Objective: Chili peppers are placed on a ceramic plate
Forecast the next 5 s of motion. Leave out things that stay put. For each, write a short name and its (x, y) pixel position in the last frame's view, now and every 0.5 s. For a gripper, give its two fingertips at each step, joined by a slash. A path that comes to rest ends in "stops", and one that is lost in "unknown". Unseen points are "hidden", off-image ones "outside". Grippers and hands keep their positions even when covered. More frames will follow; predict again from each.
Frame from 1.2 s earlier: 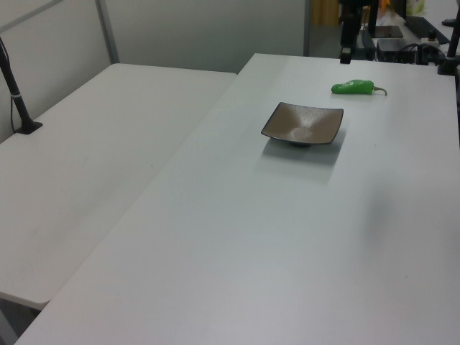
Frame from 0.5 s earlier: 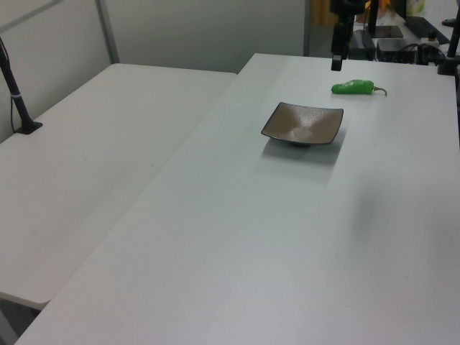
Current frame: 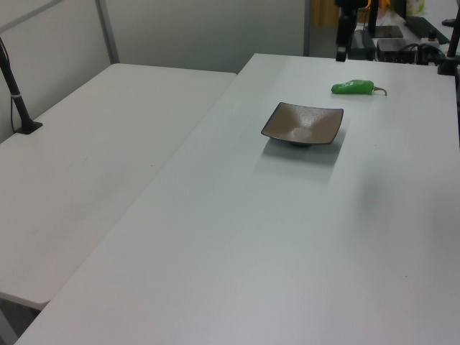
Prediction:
green chili pepper: (356, 88) (356, 88) (356, 88) (356, 88) (356, 88) (356, 88) (355, 88) (354, 87) (344, 80) (335, 69) (325, 74)
gripper: (345, 51)/(340, 62) (365, 35)/(360, 44) (369, 39)/(361, 50) (367, 55)/(358, 66) (366, 70)/(356, 82) (368, 78)/(359, 90) (366, 85)/(361, 92) (365, 86)/(361, 91) (354, 80)/(351, 85) (347, 68)/(343, 73) (339, 72)/(334, 76)

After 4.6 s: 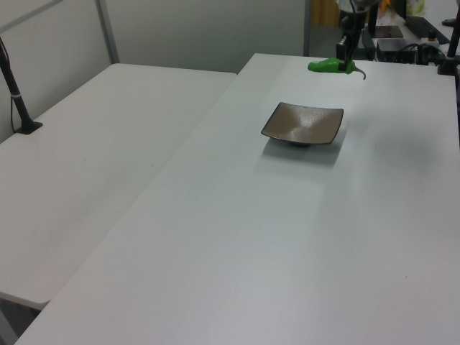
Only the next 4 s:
green chili pepper: (333, 66) (323, 76) (311, 95) (299, 113) (295, 121) stops
gripper: (346, 66)/(342, 71) (336, 76)/(330, 80) (329, 95)/(321, 98) (312, 115)/(303, 117) (308, 124)/(299, 126) (313, 120)/(294, 125) (313, 92)/(289, 98) (333, 56)/(312, 64) (341, 50)/(336, 62)

